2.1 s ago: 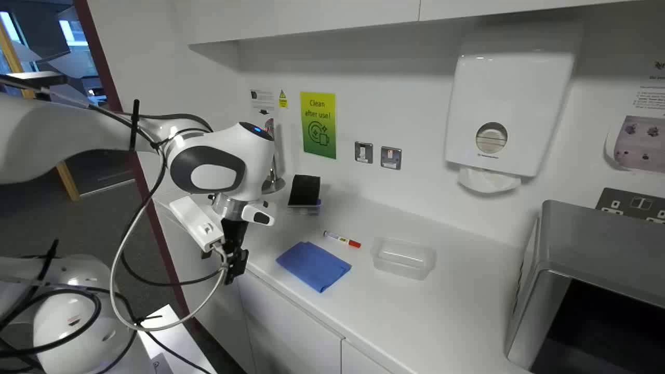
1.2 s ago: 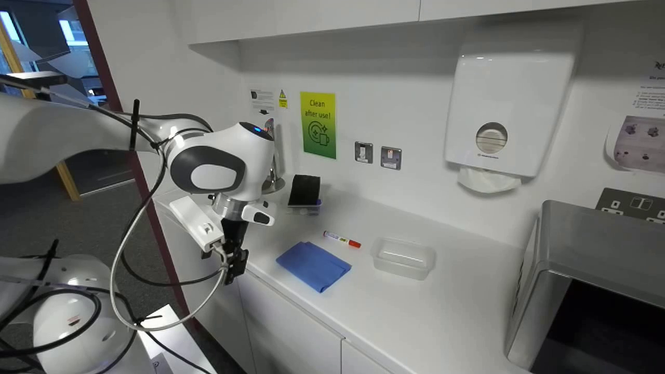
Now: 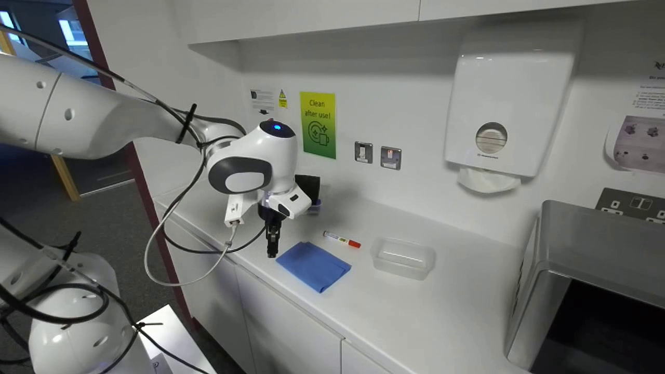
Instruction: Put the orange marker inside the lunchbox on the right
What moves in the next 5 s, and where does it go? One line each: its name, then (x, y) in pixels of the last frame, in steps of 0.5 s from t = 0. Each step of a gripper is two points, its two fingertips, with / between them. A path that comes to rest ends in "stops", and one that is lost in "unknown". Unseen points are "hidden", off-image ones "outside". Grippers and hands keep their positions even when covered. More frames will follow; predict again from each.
gripper: (273, 257)/(272, 232) (285, 249)/(294, 226) (285, 248)/(296, 225) (301, 245)/(317, 224) (313, 246)/(335, 230) (321, 233)/(343, 220) (323, 234)/(341, 221) (320, 238)/(336, 224) stops

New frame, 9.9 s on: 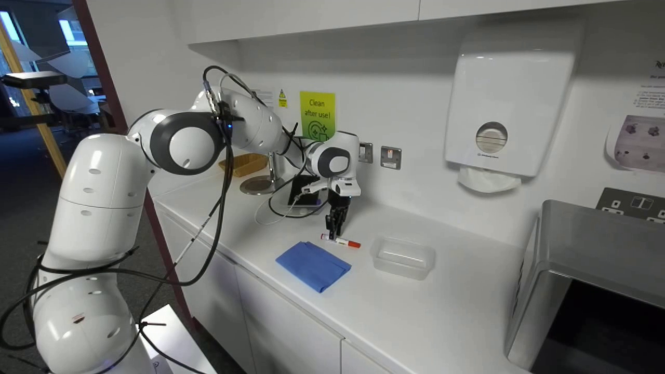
white marker with orange cap: (341, 241) (342, 240) (342, 240) (341, 240) (343, 239) (350, 234) (356, 228) (361, 225) (369, 227) (381, 240) (387, 245)
gripper: (332, 240)/(337, 235) (331, 240)/(339, 233) (330, 242)/(339, 234) (331, 244)/(337, 239) (334, 241)/(337, 239) (341, 237)/(343, 234) (349, 230)/(351, 227) (353, 226)/(356, 223) (359, 227)/(362, 224) (371, 241)/(374, 238) (377, 246)/(380, 242)

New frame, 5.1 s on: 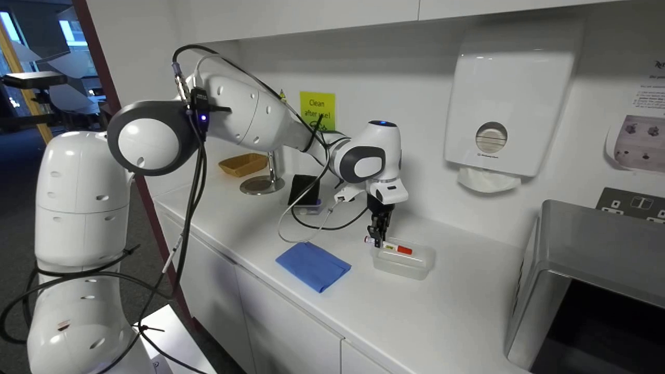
white marker with orange cap: (389, 246) (392, 249) (394, 251) (397, 251) (401, 254) (403, 254) (404, 253) (403, 254) (400, 256) stops
gripper: (379, 247)/(381, 243) (385, 253)/(386, 248) (385, 254)/(387, 250) (387, 254)/(389, 250) (391, 256)/(392, 252) (395, 259)/(397, 255) (396, 256)/(397, 252) (393, 255)/(394, 251) (390, 258)/(392, 254) stops

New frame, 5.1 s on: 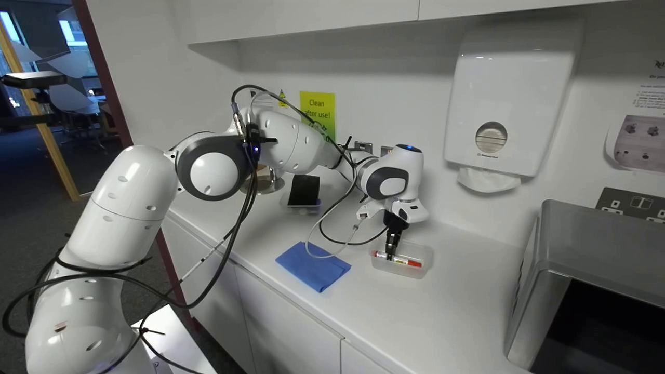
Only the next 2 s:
gripper: (389, 262)/(390, 258) (389, 263)/(390, 258) (389, 261)/(394, 248) (394, 240)/(398, 224) (382, 220)/(384, 203)

